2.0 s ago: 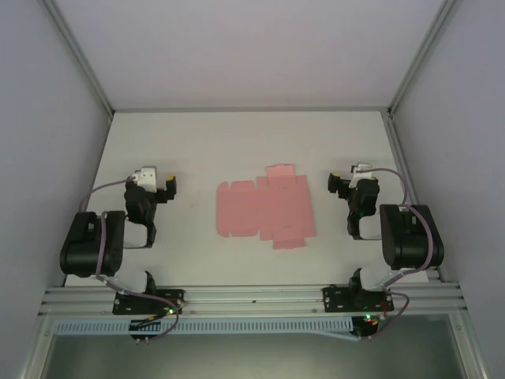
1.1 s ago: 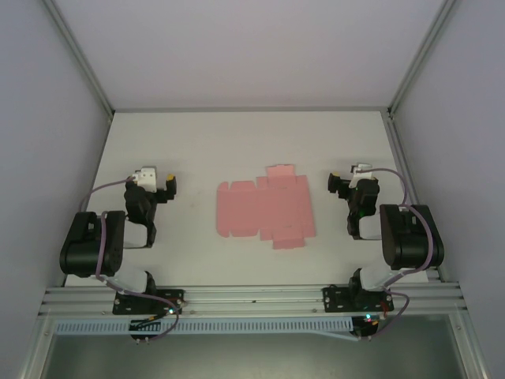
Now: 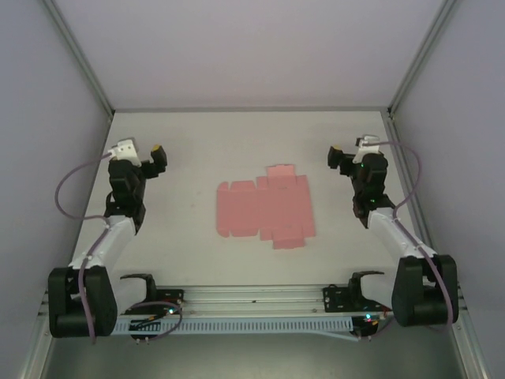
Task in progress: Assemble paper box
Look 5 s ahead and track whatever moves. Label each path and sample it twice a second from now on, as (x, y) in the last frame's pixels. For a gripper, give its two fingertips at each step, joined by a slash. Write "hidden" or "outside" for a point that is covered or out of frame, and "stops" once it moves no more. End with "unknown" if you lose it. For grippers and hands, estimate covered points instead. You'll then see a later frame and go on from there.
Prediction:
pink paper box: (265, 207) (265, 207) (265, 206) (265, 205) (264, 195) (254, 158) (253, 160) (252, 160) (252, 158) (251, 170) (250, 201)
robot's left gripper: (128, 153)/(156, 145) (187, 185)/(210, 180) (204, 202)/(226, 197) (224, 202)/(238, 198) (233, 191)/(233, 191) (219, 160)/(219, 160) (210, 167)/(210, 167) (211, 168)/(211, 168) (213, 164)/(213, 164) (178, 171)/(202, 167) (159, 181)/(187, 173)
robot's right gripper: (337, 145)/(366, 147) (304, 179)/(314, 180) (303, 200)/(304, 200) (301, 197)/(302, 197) (301, 192)/(312, 195) (310, 162)/(330, 164) (302, 160)/(310, 156) (300, 161)/(305, 159) (301, 161)/(302, 161) (295, 172)/(295, 172) (285, 189)/(285, 189)

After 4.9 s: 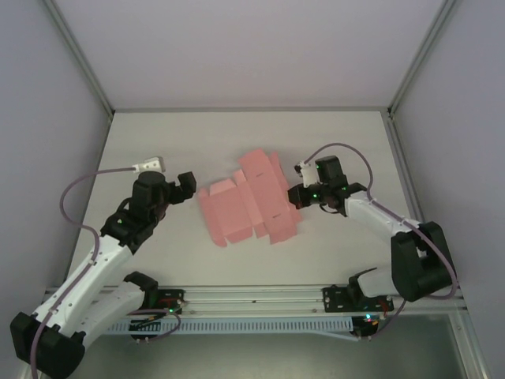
pink paper box: (250, 200) (248, 205) (250, 208) (251, 211) (251, 210) (248, 204) stops
robot's left gripper: (159, 182)/(187, 173) (171, 175)/(199, 170) (185, 174)/(211, 171) (191, 167)/(216, 163) (202, 174)/(227, 172) (217, 183)/(241, 185) (207, 181)/(232, 183) (197, 179)/(214, 179) (209, 178)/(217, 179) (218, 179)/(218, 179) (231, 187)/(231, 187)
robot's right gripper: (287, 192)/(287, 192) (276, 185)/(276, 184) (265, 187)/(265, 187) (264, 181)/(264, 181) (265, 182)/(265, 182) (270, 171)/(270, 171) (268, 173)/(268, 172) (269, 174)/(269, 174) stops

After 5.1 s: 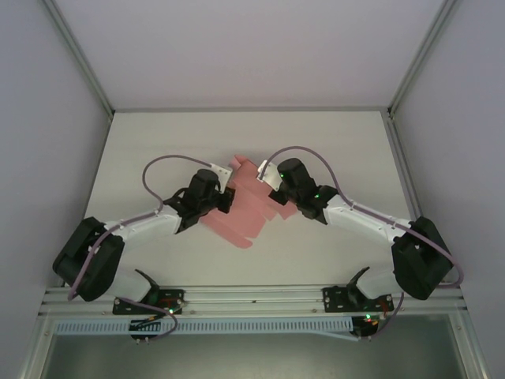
pink paper box: (245, 201) (245, 204) (252, 199) (249, 197) (250, 199) (253, 200) stops
robot's left gripper: (234, 189)/(234, 189) (224, 187)/(231, 188) (176, 175)/(203, 172) (160, 174)/(184, 165) (177, 170)/(199, 164) (199, 166)/(215, 164) (223, 175)/(232, 177) (224, 188)/(232, 191) (233, 183)/(239, 185) (235, 178)/(236, 178) (234, 176)/(234, 176)
robot's right gripper: (271, 176)/(271, 176) (270, 177)/(271, 177) (270, 170)/(270, 170) (256, 168)/(256, 168) (257, 174)/(257, 174) (259, 173)/(259, 173) (261, 172)/(261, 172) stops

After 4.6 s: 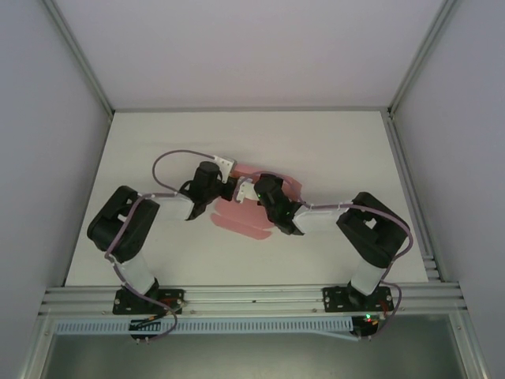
robot's left gripper: (235, 177)/(235, 177) (233, 176)/(233, 176) (230, 180)/(235, 181) (232, 178)/(232, 178) (230, 180)/(230, 180) (240, 183)/(241, 183) (240, 183)/(244, 185) (239, 182)/(241, 183) (240, 178)/(240, 178) (236, 176)/(236, 176) (245, 176)/(245, 176)
robot's right gripper: (263, 174)/(263, 173) (262, 174)/(262, 174) (262, 175)/(262, 175) (262, 175)/(262, 175) (259, 181)/(261, 176) (257, 169)/(277, 149) (255, 169)/(273, 155) (254, 173)/(269, 163) (252, 172)/(262, 167) (255, 173)/(272, 166) (259, 169)/(277, 144)

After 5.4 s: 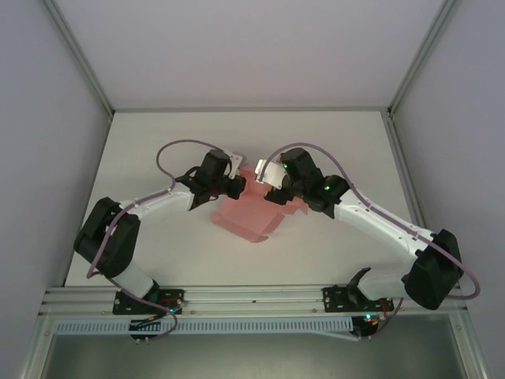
pink paper box: (256, 202) (253, 201) (249, 199) (244, 198) (241, 197) (240, 196) (238, 194) (236, 195) stops
robot's left gripper: (245, 181)/(245, 181) (242, 181)/(242, 181) (238, 177)/(238, 177) (225, 174)/(225, 174) (219, 173)/(219, 173) (217, 175)/(217, 175) (213, 175)/(213, 175) (210, 175)/(210, 175) (210, 177)/(210, 177) (209, 179)/(209, 179) (205, 177)/(205, 177)
robot's right gripper: (266, 186)/(277, 161) (271, 174)/(271, 174) (268, 173)/(268, 172) (264, 173)/(281, 150) (279, 156)/(307, 140) (259, 163)/(284, 148) (274, 175)/(303, 171) (277, 193)/(305, 191) (263, 181)/(290, 177) (257, 182)/(285, 178) (284, 177)/(314, 175)

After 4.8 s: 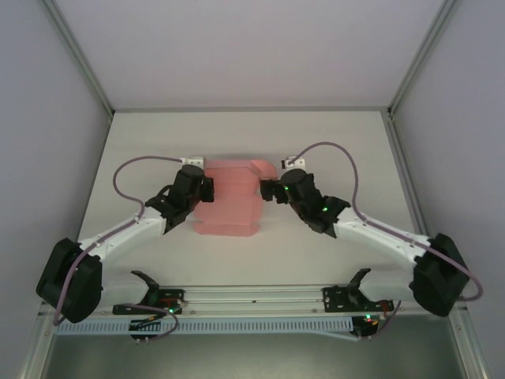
pink paper box: (232, 196) (234, 196) (234, 196) (231, 198) (229, 199) (229, 198) (232, 196) (237, 193) (243, 190) (236, 193) (235, 198)
robot's left gripper: (207, 178)/(207, 178) (208, 176)/(208, 176) (211, 177)/(211, 177) (212, 180)/(212, 180) (210, 181)/(210, 181) (210, 181)/(210, 181) (211, 181)/(211, 181) (212, 174)/(212, 174) (216, 175)/(216, 175) (208, 181)/(208, 181) (225, 178)/(225, 178)
robot's right gripper: (266, 178)/(295, 174) (320, 172)/(348, 179) (288, 169)/(311, 168) (262, 186)/(280, 178) (263, 185)/(283, 176) (257, 185)/(272, 174) (247, 179)/(257, 172) (258, 163)/(258, 163) (263, 162)/(265, 161) (237, 168)/(264, 157) (282, 162)/(310, 162)

